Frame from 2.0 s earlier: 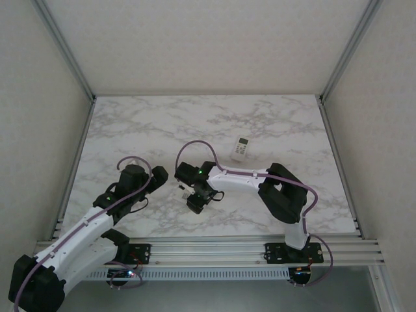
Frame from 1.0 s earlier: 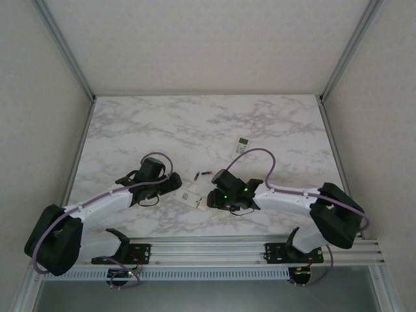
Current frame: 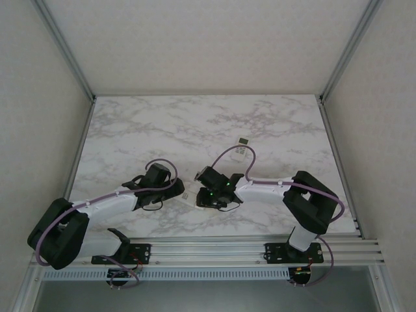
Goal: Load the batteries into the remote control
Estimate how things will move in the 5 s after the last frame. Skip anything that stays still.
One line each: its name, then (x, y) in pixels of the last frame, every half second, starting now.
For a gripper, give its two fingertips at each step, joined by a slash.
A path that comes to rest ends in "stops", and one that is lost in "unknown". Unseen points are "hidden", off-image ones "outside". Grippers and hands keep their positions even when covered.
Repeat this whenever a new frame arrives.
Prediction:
robot's left gripper: (164, 193)/(180, 187) (165, 193)/(179, 187) (165, 194)/(176, 187) (166, 194)/(177, 188) (167, 193)/(179, 188) (167, 187)/(185, 178) (154, 191)/(172, 179) (161, 185)/(174, 173) (172, 176)/(175, 173) (154, 139)/(158, 138) (141, 138)/(144, 139)
robot's right gripper: (200, 203)/(207, 204) (200, 205)/(206, 205) (200, 210)/(207, 210) (200, 207)/(206, 207) (198, 202)/(207, 202) (198, 198)/(215, 183) (193, 204)/(202, 189) (191, 197)/(198, 189) (175, 190)/(183, 186) (199, 157)/(218, 155) (224, 170)/(246, 170)

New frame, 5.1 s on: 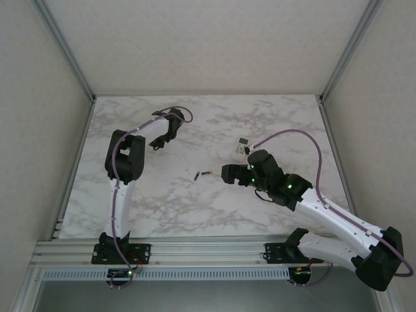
white remote control: (240, 149) (240, 149) hidden hidden (220, 159) (215, 162) (211, 161) (206, 160) (201, 159) (200, 136) (195, 131)
robot's left gripper: (141, 140)/(144, 142) (144, 140)/(160, 144) (157, 130)/(177, 126) (159, 149)/(178, 144) (194, 149)/(210, 143) (213, 150)/(216, 149) (203, 149)/(206, 147) (194, 151)/(196, 148) (192, 152)/(193, 149) (162, 124)/(176, 109) (187, 122)/(189, 117)
robot's right gripper: (225, 169)/(247, 170) (235, 164)/(257, 168) (234, 145)/(254, 151) (237, 152)/(247, 154) (218, 165)/(228, 163) (211, 171)/(219, 168) (211, 171)/(225, 158) (211, 176)/(218, 162) (208, 166)/(210, 163) (213, 139)/(215, 137) (201, 134)/(202, 135)

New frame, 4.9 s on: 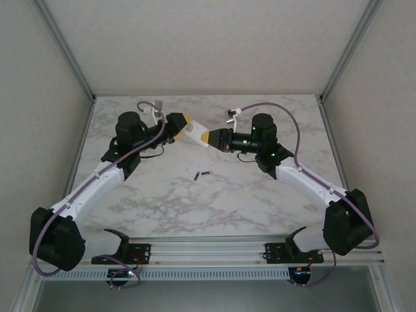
white remote control: (196, 133) (194, 126) (193, 126) (195, 133) (196, 135) (196, 135) (195, 144) (193, 165) (191, 186) (187, 197) (192, 202)
robot's left gripper: (185, 126)/(190, 119) (188, 116)/(188, 115) (187, 119)/(188, 118) (191, 128)/(192, 127) (191, 128)/(192, 126) (191, 128)/(192, 127) (190, 129)/(191, 128) (174, 123)/(176, 121) (182, 162)/(184, 160) (180, 196)/(182, 194) (186, 199)/(189, 194)
robot's right gripper: (202, 138)/(203, 139) (198, 131)/(199, 132) (214, 134)/(223, 133) (199, 158)/(212, 138) (198, 155)/(210, 139) (200, 152)/(210, 139) (200, 149)/(207, 140) (213, 166)/(219, 159) (233, 163)/(242, 162) (229, 165)/(242, 166) (229, 166)/(243, 167)

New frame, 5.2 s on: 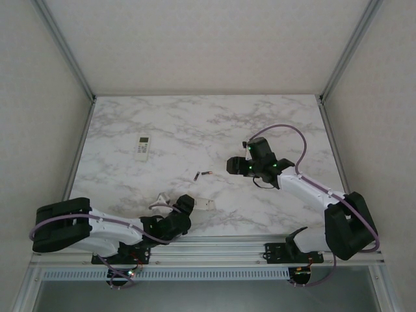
robot's left gripper: (187, 204)/(191, 196) (168, 194)/(180, 181) (153, 184)/(172, 175) (158, 185)/(178, 179) (158, 186)/(178, 181) (158, 186)/(178, 180) (159, 186)/(179, 180) (162, 183)/(181, 178) stops
robot's right gripper: (230, 166)/(243, 167) (215, 163)/(229, 164) (206, 166)/(218, 167) (202, 173)/(212, 165) (204, 179)/(210, 172) (209, 177)/(209, 177) (211, 181)/(211, 181) (211, 208)/(211, 208) (205, 215)/(206, 215) (203, 216)/(206, 217) (205, 213)/(210, 215)

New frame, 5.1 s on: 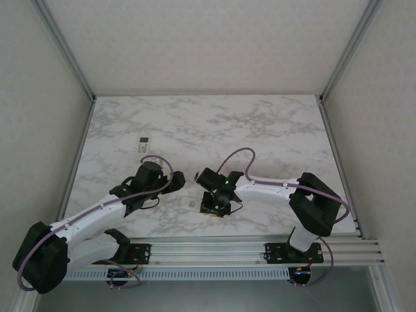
robot's left gripper: (161, 183)/(180, 177) (161, 183)/(180, 177) (161, 184)/(180, 178) (162, 184)/(181, 178) (164, 196)/(182, 189) (165, 197)/(182, 189) (169, 199)/(182, 193) stops
robot's right gripper: (205, 212)/(212, 214) (207, 212)/(212, 214) (207, 209)/(214, 210) (209, 209)/(213, 210) (207, 209)/(209, 210) (204, 209)/(209, 209) (207, 208)/(210, 209) (207, 208)/(209, 209) (208, 200)/(210, 200) (208, 196)/(212, 196) (210, 207)/(214, 207)

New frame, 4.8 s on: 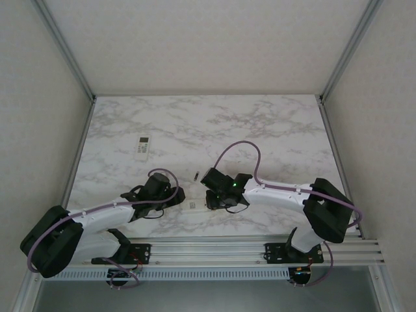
robot's left gripper: (171, 198)/(182, 195) (172, 198)/(183, 194) (181, 200)/(189, 197) (181, 200)/(188, 197) (181, 200)/(188, 197) (181, 200)/(188, 197) (182, 199)/(189, 196) (176, 198)/(190, 194) (162, 191)/(180, 184) (161, 192)/(179, 185) (167, 195)/(184, 189)
robot's right gripper: (211, 203)/(216, 202) (210, 209)/(213, 208) (208, 208)/(210, 207) (208, 207)/(210, 207) (206, 207)/(208, 208) (205, 203)/(211, 204) (206, 196)/(213, 198) (202, 174)/(211, 175) (193, 170)/(200, 171) (196, 174)/(198, 174) (207, 171)/(208, 171)

